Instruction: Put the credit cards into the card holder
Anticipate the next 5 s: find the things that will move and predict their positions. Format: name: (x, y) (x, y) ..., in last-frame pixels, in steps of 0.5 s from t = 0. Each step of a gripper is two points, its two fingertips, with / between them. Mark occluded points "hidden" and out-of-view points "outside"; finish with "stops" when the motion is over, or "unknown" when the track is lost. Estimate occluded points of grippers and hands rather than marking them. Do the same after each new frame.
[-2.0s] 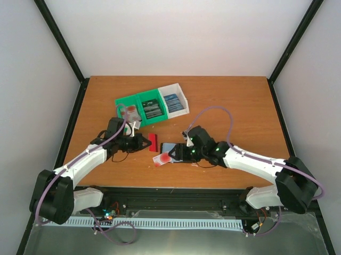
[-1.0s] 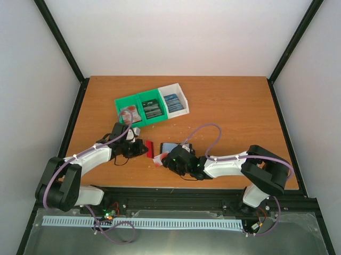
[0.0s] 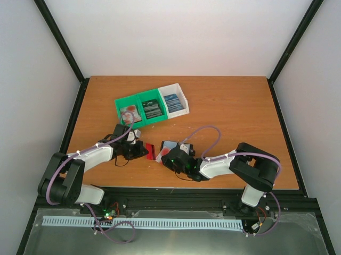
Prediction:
white card with red circles: (164, 155) (173, 151) (183, 148) (186, 147) (183, 149) (180, 151) (176, 152) (171, 150) stops
red card with black stripe: (150, 151) (153, 148) (156, 144) (157, 144) (157, 146) stops
robot's left gripper: (148, 153)/(148, 153) (147, 151)/(147, 151) (152, 139)/(152, 139) (156, 146)/(156, 146) stops
robot's right gripper: (161, 157)/(164, 159) (164, 155)/(164, 156) (190, 142)/(190, 142) (183, 154)/(183, 155) (179, 156)/(180, 157) (181, 154)/(181, 154) (178, 155)/(178, 155) (173, 153)/(173, 154) (173, 152)/(178, 154) (174, 153)/(175, 154) (173, 151)/(178, 152)

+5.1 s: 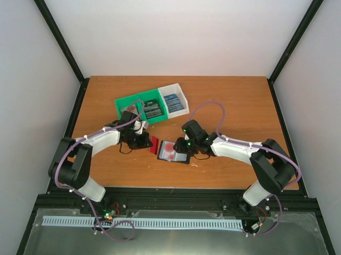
white card with red circles: (169, 151) (168, 151) (168, 151) (168, 151) (169, 151) (170, 151) (178, 152) stops
red card with black stripe: (155, 146) (156, 141) (156, 142) (156, 142) (159, 144) (161, 147) (171, 150) (170, 147) stops
robot's left gripper: (152, 145)/(152, 145) (153, 141)/(153, 141) (154, 142)/(154, 142) (154, 142)/(154, 142) (156, 144)/(156, 144) (158, 147)/(159, 147) (168, 150)/(168, 150) (170, 145)/(170, 145) (168, 146)/(168, 146) stops
robot's right gripper: (174, 148)/(180, 148) (170, 150)/(177, 150) (173, 153)/(176, 153) (173, 154)/(175, 154) (174, 154)/(175, 154) (174, 154)/(175, 154) (185, 148)/(187, 147) (186, 150)/(191, 149) (183, 156)/(188, 155) (186, 157)/(191, 157) (186, 157)/(191, 157)

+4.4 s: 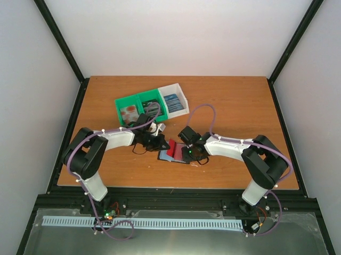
red card with black stripe: (172, 148) (170, 147) (169, 146) (172, 149) (173, 151) (175, 152) (178, 153) stops
robot's left gripper: (169, 148)/(170, 148) (169, 149)/(169, 149) (167, 146)/(167, 146) (170, 150)/(170, 150) (170, 152)/(170, 152) (173, 153)/(173, 153) (177, 153)/(178, 153) (175, 155)/(178, 154) (170, 156)/(174, 155) (173, 158)/(174, 158) (164, 137)/(176, 138)
robot's right gripper: (186, 157)/(192, 157) (186, 157)/(191, 157) (186, 157)/(191, 157) (186, 157)/(191, 157) (186, 157)/(190, 157) (186, 157)/(190, 157) (187, 157)/(190, 157) (186, 157)/(189, 157) (185, 157)/(188, 157) (185, 157)/(187, 157) (187, 148)/(193, 148)

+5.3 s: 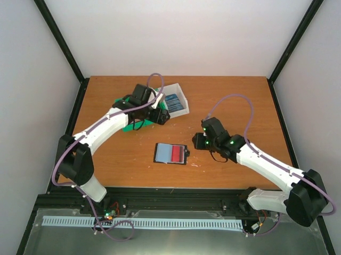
black card: hidden (151, 106) (151, 107) (150, 111) (152, 115) (154, 117) (152, 114) stops
green and white card bins: (152, 107) (152, 107) (152, 107) (150, 111) (152, 116) stops
robot's left gripper: (155, 112)/(170, 118) (150, 98)/(158, 105) (146, 101)/(153, 108) (149, 112)/(155, 117) (158, 119)/(164, 124) (163, 120)/(169, 125) (153, 106)/(162, 113) (145, 106)/(153, 112) (147, 109)/(151, 113) stops
robot's right gripper: (193, 139)/(200, 140) (195, 140)/(202, 141) (191, 139)/(199, 139) (183, 132)/(191, 133) (180, 126)/(186, 127) (180, 120)/(186, 121) (176, 114)/(186, 118) (174, 113)/(184, 118) stops

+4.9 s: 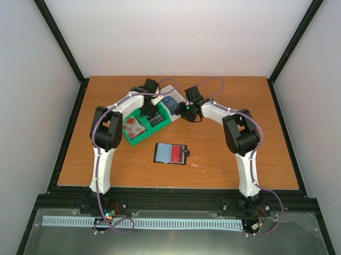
black card: (151, 113) (151, 113) (151, 112) (149, 109) (147, 104) (146, 96) (145, 88) (158, 95) (164, 119) (166, 129) (173, 145)
robot's left gripper: (147, 110)/(149, 112) (147, 111)/(149, 112) (146, 110)/(148, 111) (142, 104)/(143, 105) (142, 104)/(144, 106) (142, 107)/(142, 107) (142, 94)/(142, 95) (157, 94)/(158, 94) (164, 120)/(164, 120) (166, 129)/(166, 127) (154, 140)/(161, 134)
robot's right gripper: (175, 113)/(183, 117) (175, 113)/(183, 117) (175, 113)/(182, 117) (175, 113)/(182, 117) (175, 113)/(182, 117) (174, 113)/(182, 117) (173, 111)/(184, 115) (175, 113)/(182, 115) (170, 120)/(173, 123) (168, 129)/(169, 129) (178, 148)/(179, 148)

